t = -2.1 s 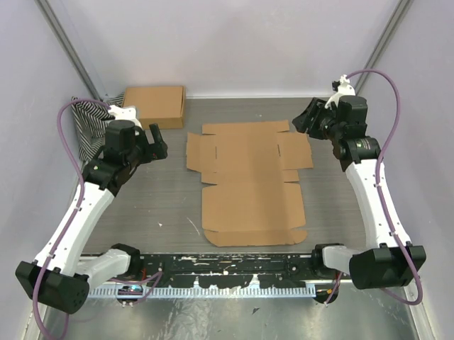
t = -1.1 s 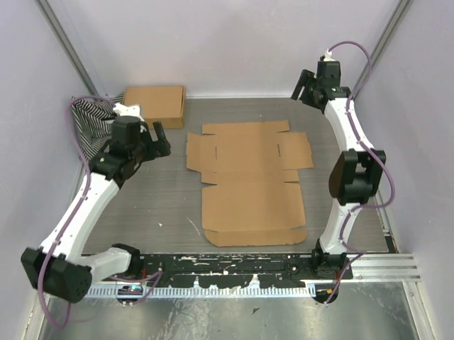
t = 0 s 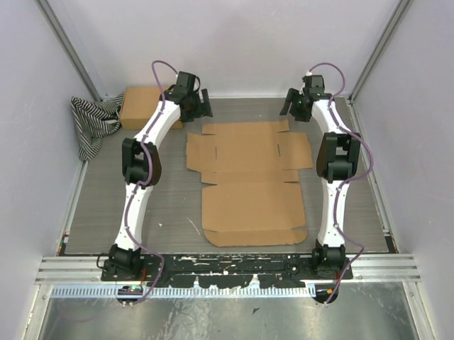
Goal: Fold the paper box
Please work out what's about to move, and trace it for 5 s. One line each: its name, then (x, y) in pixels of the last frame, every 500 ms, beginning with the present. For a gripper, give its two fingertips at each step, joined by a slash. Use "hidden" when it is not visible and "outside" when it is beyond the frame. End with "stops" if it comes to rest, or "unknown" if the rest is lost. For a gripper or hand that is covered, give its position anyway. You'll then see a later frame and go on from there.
robot's left gripper: (193, 120)/(210, 115) (196, 124)/(212, 119) (198, 129)/(213, 125) (203, 130)/(216, 125) (204, 129)/(217, 126) (212, 125)/(224, 123) (212, 127)/(224, 125) (211, 124)/(224, 122) (216, 130)/(228, 128) (214, 129)/(226, 127) (188, 139)/(204, 135)
robot's right gripper: (281, 114)/(295, 119) (280, 120)/(294, 124) (279, 121)/(292, 125) (278, 123)/(287, 126) (280, 124)/(287, 127) (275, 124)/(282, 126) (271, 126)/(277, 127) (264, 123)/(270, 124) (261, 128)/(267, 128) (260, 127)/(267, 128) (284, 128)/(303, 134)

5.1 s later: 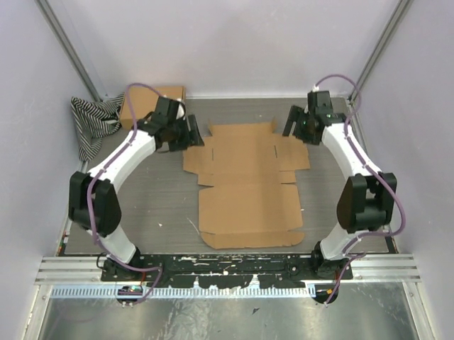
robot's left gripper: (187, 148)/(203, 143) (188, 174)/(203, 171) (192, 178)/(207, 174) (196, 175)/(211, 171) (200, 172)/(215, 169) (192, 178)/(208, 175) (194, 180)/(209, 178) (194, 182)/(209, 179) (198, 181)/(213, 178) (203, 178)/(218, 175) (217, 177)/(231, 174)
robot's right gripper: (284, 135)/(303, 141) (282, 179)/(301, 185) (279, 173)/(297, 179) (276, 168)/(292, 173) (274, 163)/(291, 168) (275, 170)/(296, 177) (272, 171)/(291, 177) (271, 167)/(288, 173) (259, 170)/(276, 175) (255, 174)/(271, 178) (254, 173)/(270, 177)

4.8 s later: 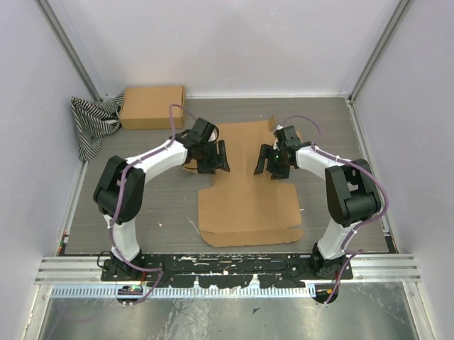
brown cardboard box blank: (246, 183) (244, 182) (244, 182) (244, 182) (244, 181) (242, 180) (234, 162) (238, 181) (235, 177) (239, 179) (244, 173)
robot's left gripper: (214, 173)/(228, 170) (216, 176)/(230, 174) (202, 116)/(217, 114) (197, 131)/(210, 129) (204, 129)/(211, 127) (204, 127)/(204, 127) (204, 109)/(204, 109) (211, 121)/(211, 121) (209, 117)/(209, 117) (209, 116)/(209, 116) (189, 108)/(209, 111)
robot's right gripper: (255, 174)/(271, 178) (254, 172)/(270, 176) (267, 148)/(286, 151) (275, 154)/(295, 156) (276, 158)/(295, 160) (277, 155)/(297, 157) (280, 130)/(301, 133) (288, 128)/(302, 129) (287, 132)/(300, 133) (288, 134)/(288, 134) (288, 125)/(288, 125)

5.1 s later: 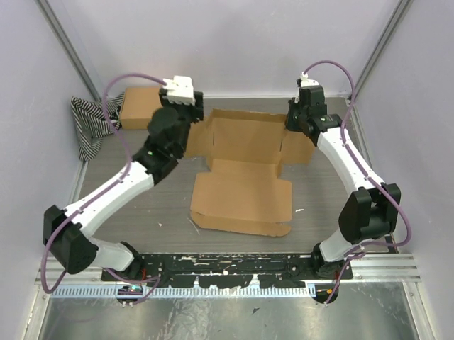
brown cardboard box blank: (245, 170) (238, 178) (239, 180) (239, 181) (240, 182) (233, 179) (225, 172) (223, 169) (223, 172) stops
robot's left gripper: (180, 93)/(199, 95) (193, 125)/(204, 128) (192, 132)/(201, 134) (197, 134)/(204, 136) (202, 131)/(202, 131) (192, 139)/(192, 139) (189, 126)/(189, 126) (190, 122)/(190, 122) (189, 128)/(189, 128) (187, 133)/(187, 133) (186, 133)/(186, 133)
robot's right gripper: (287, 123)/(288, 123) (277, 128)/(278, 128) (280, 131)/(280, 131) (279, 132)/(279, 132) (279, 133)/(279, 133) (273, 131)/(284, 132) (320, 109)/(328, 111) (291, 141)/(295, 142) (266, 147)/(271, 147) (267, 151)/(272, 150) (264, 153)/(269, 150)

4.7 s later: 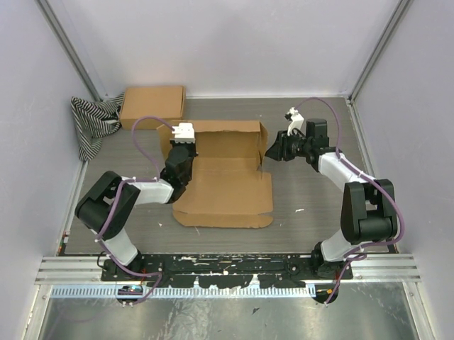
brown cardboard box blank: (221, 173) (221, 173) (221, 172) (222, 171) (223, 170) (225, 168) (226, 161) (238, 156) (246, 170) (247, 175) (249, 176)
robot's left gripper: (186, 133)/(186, 133) (186, 133)/(186, 133) (187, 133)/(187, 133) (187, 133)/(187, 133) (187, 132)/(187, 132) (187, 130)/(187, 130) (190, 134)/(190, 134) (148, 119)/(170, 116) (159, 132)/(176, 131) (163, 138)/(178, 138) (183, 148)/(194, 149)
robot's right gripper: (266, 154)/(271, 152) (261, 152)/(268, 149) (252, 147)/(259, 144) (251, 144)/(259, 140) (255, 139)/(257, 138) (257, 138)/(258, 138) (265, 140)/(266, 140) (279, 140)/(280, 140) (283, 143)/(284, 143) (278, 144)/(279, 144) (277, 144)/(278, 144)

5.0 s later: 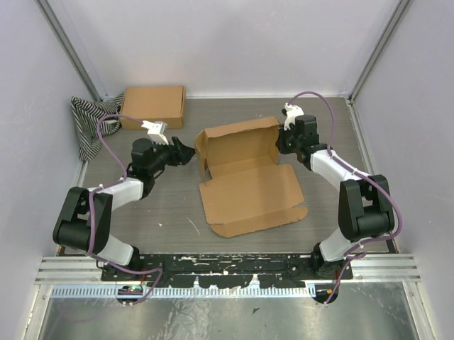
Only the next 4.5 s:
brown cardboard box blank: (250, 176) (248, 177) (244, 178) (238, 180) (232, 181) (228, 180) (226, 178) (226, 179) (227, 176) (229, 169)
robot's left gripper: (184, 148)/(195, 149) (195, 152)/(205, 154) (198, 152)/(210, 154) (197, 148)/(210, 150) (193, 146)/(193, 146) (191, 151)/(191, 151) (177, 153)/(193, 153) (167, 152)/(185, 151) (156, 168)/(174, 165) (150, 175)/(168, 172)
robot's right gripper: (277, 144)/(278, 144) (275, 144)/(276, 144) (273, 145)/(274, 145) (269, 149)/(270, 149) (265, 152)/(266, 152) (266, 153)/(268, 153) (268, 150)/(269, 150) (261, 158)/(273, 159) (262, 97)/(262, 97) (236, 94)/(254, 88)

